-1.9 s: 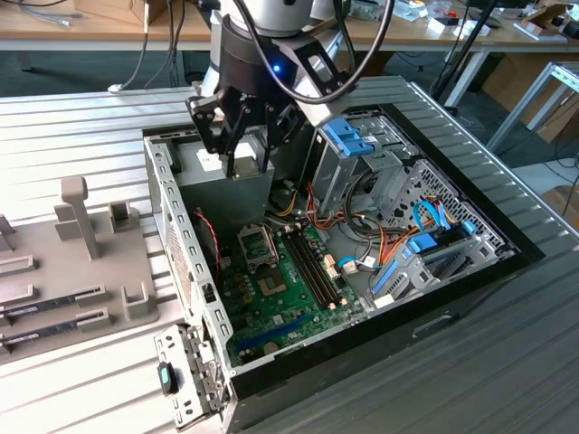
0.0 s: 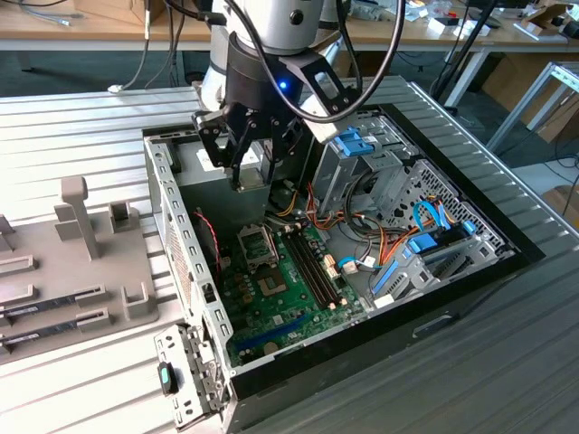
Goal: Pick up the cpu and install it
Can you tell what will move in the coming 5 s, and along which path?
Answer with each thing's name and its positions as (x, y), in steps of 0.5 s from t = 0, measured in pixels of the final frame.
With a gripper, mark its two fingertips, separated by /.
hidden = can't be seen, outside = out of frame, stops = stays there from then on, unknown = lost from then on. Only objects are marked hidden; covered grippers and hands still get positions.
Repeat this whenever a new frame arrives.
square silver CPU chip: (251, 179) (252, 182) (253, 184) (255, 187) (257, 190) (260, 193) (262, 195) (264, 198) (267, 202) (270, 205) (272, 207)
gripper: (264, 180)/(235, 184) (265, 183)/(236, 188) (267, 186)/(238, 191) (268, 188)/(240, 193) (270, 191)/(242, 196) (272, 193)/(244, 198) (274, 195)/(245, 200) (276, 198)/(248, 203) (279, 202)/(252, 207) (282, 205)/(254, 210) (284, 207)/(256, 213)

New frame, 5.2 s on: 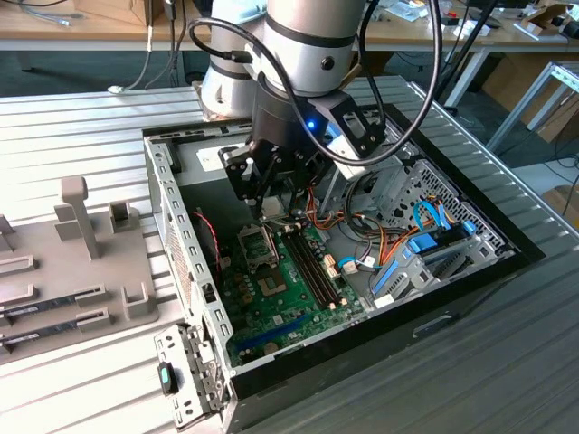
square silver CPU chip: (272, 208) (274, 210) (276, 212) (278, 215) (280, 217) (281, 219) (283, 222) (284, 224) (286, 227) (290, 233) (293, 237)
gripper: (285, 208)/(257, 214) (286, 211)/(259, 216) (288, 213)/(260, 219) (289, 215)/(261, 221) (291, 218)/(263, 223) (292, 220)/(265, 225) (294, 222)/(267, 228) (296, 225)/(269, 231) (297, 227)/(270, 233) (302, 233)/(275, 240) (304, 238)/(278, 244)

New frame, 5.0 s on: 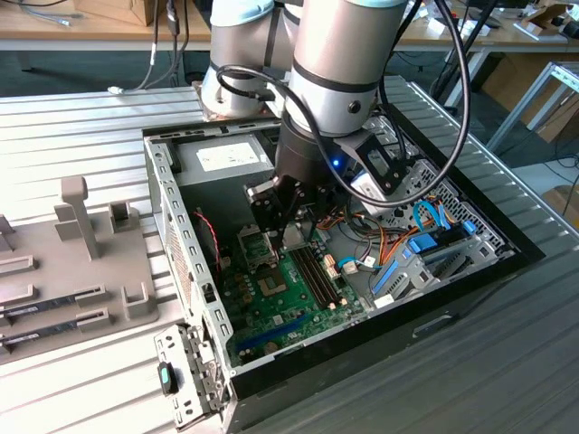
square silver CPU chip: (293, 237) (295, 240) (296, 242) (298, 244) (298, 245) (299, 246) stops
gripper: (304, 238)/(278, 244) (305, 240)/(279, 246) (307, 242)/(280, 249) (308, 244)/(282, 250) (309, 245)/(283, 252) (311, 246)/(285, 253) stops

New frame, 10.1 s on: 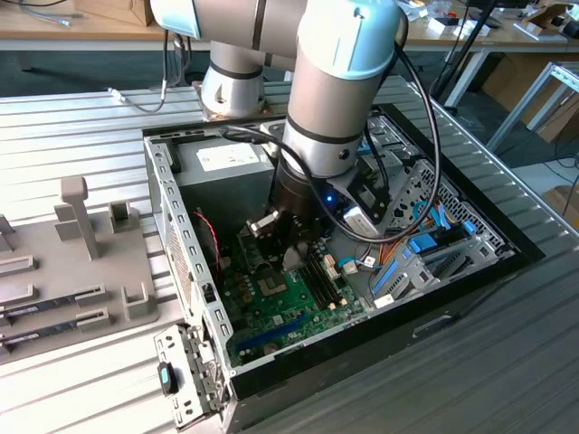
square silver CPU chip: (293, 259) (285, 262) (277, 265) (274, 268) (273, 268) (271, 270) (270, 272) (271, 273) stops
gripper: (301, 257)/(277, 266) (290, 261)/(266, 270) (285, 265)/(260, 273) (284, 266)/(259, 274) (284, 267)/(259, 274) (281, 269)/(256, 276) (280, 271)/(255, 278) (281, 272)/(256, 279) stops

